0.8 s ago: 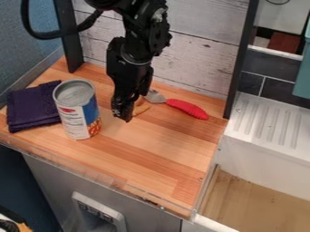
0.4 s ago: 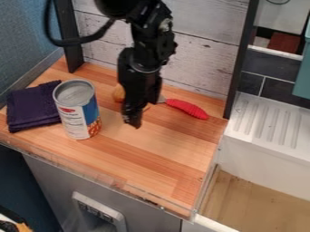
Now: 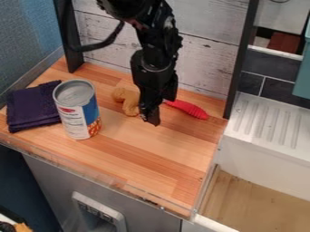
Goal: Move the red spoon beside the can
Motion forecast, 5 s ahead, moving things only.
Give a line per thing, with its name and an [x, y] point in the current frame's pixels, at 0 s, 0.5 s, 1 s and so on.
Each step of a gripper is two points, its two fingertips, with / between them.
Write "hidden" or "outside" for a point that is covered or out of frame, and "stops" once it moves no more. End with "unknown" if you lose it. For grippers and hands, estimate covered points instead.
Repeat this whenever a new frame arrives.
red-handled spoon: [176, 104] [176, 104] [177, 104] [176, 104] [178, 105] [182, 105] [184, 97] [182, 112] [173, 115] [155, 110] [135, 101]
toy chicken wing: [130, 101] [130, 101] [130, 101] [130, 101] [130, 101] [130, 101] [130, 101] [130, 101] [129, 101] [122, 98] [116, 95]
black robot gripper: [152, 124]/[160, 108] [168, 117]/[176, 102] [183, 119]/[191, 104] [184, 118]/[191, 105] [187, 118]/[192, 107] [192, 117]/[196, 107] [193, 111]/[198, 100] [188, 122]/[192, 111] [179, 124]/[183, 113] [161, 118]/[166, 108] [142, 108]/[146, 98]

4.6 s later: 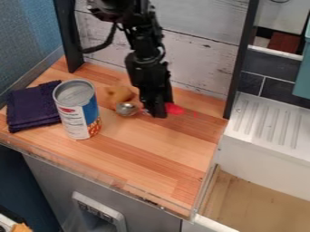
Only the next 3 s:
red-handled spoon: [151, 109] [131, 98] [112, 88] [113, 88] [125, 95] [132, 104] [140, 114]
toy chicken wing: [120, 97] [115, 94] [111, 91] [110, 90] [112, 89] stops
black robot gripper: [157, 117]/[161, 107] [138, 105]/[142, 96] [119, 94]/[123, 85] [120, 94]/[124, 85] [132, 103]/[136, 93] [141, 114]/[145, 104] [149, 126]/[154, 115]

